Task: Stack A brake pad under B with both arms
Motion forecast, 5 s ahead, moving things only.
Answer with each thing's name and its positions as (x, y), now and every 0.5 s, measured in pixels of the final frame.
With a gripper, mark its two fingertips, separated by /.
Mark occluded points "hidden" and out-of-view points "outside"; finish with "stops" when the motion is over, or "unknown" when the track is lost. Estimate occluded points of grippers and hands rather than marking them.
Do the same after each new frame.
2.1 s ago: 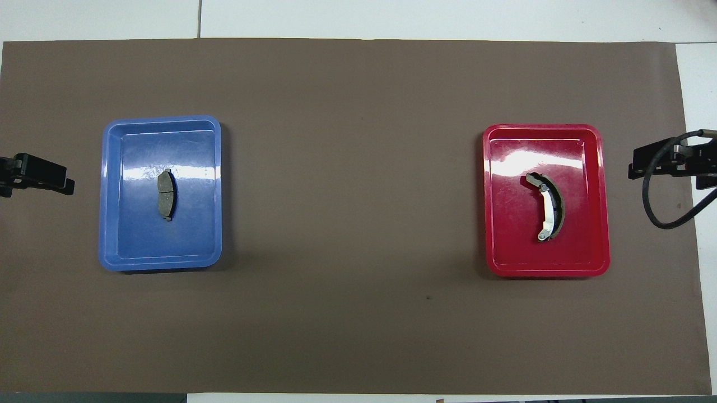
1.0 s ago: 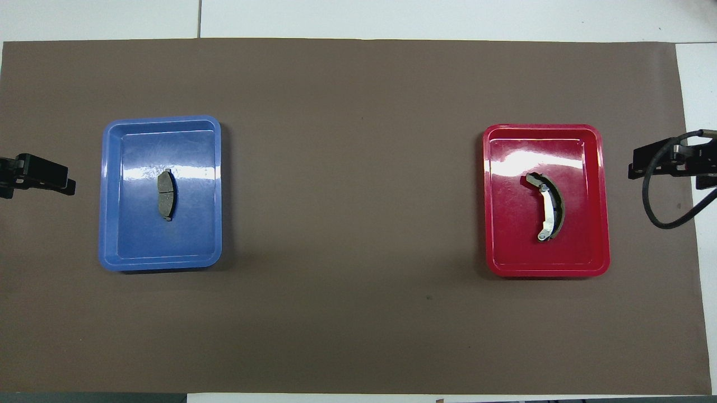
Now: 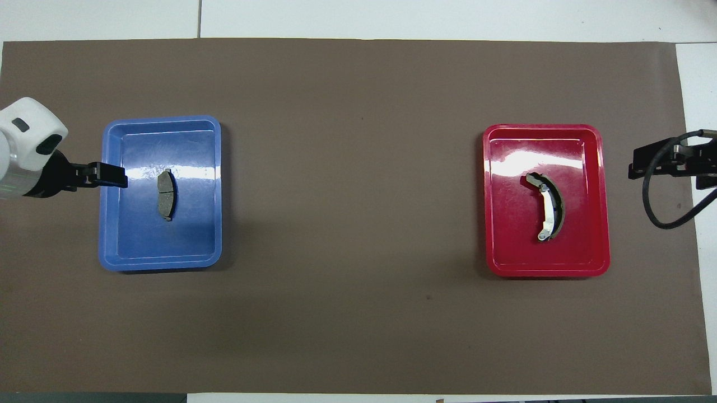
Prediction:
flat dark grey brake pad: (166, 195) (166, 195) (166, 195) (166, 195) (162, 191) (178, 186) (238, 191) (319, 201) (346, 204) stops
robot's left gripper: (122, 180)/(74, 184) (151, 196)/(108, 199) (174, 188)/(135, 190) (182, 189)/(146, 191) (171, 191)/(156, 192) (162, 180)/(145, 182) (265, 197)/(248, 199) (330, 199)/(314, 200) (356, 200)/(333, 201) (326, 184)/(285, 189) (224, 173)/(179, 178)
robot's right gripper: (698, 181)/(634, 171) (698, 181)/(634, 171) (698, 181)/(634, 171) (698, 181)/(634, 171) (698, 181)/(634, 171) (697, 182)/(633, 173) (656, 180)/(601, 176) (595, 186)/(552, 188) (577, 199)/(538, 203) (569, 204)/(533, 208) (564, 205)/(533, 209)

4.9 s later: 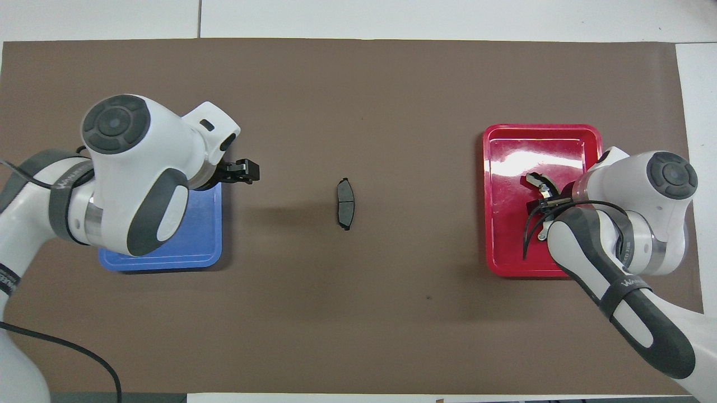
curved silver and black brake shoe: (547, 206) (546, 203) (536, 197) (470, 183) (392, 188) (363, 194) hidden hidden hidden hidden (348, 206)
robot's left gripper: (248, 176)/(204, 180) (139, 172)/(91, 177) (62, 168)/(5, 174) (55, 174)/outside stops
robot's right gripper: (566, 204)/(532, 209) (556, 206)/(539, 209) (551, 194)/(532, 196) (482, 179)/(462, 182) (407, 186)/(388, 186) (377, 191)/(359, 192) (369, 198)/(351, 199) (369, 202)/(352, 202) (365, 205)/(347, 205) (365, 204)/(344, 205) (377, 193)/(337, 194)

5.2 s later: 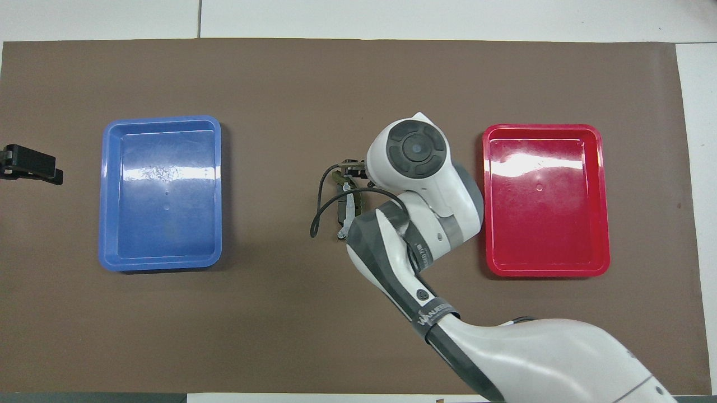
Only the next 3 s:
robot's right gripper: (402, 171)/(360, 170) (509, 128)/(460, 126) (617, 153)/(560, 151) (697, 185)/(635, 179) (711, 176)/(644, 171) (695, 183)/(630, 179) (694, 182)/(629, 179)

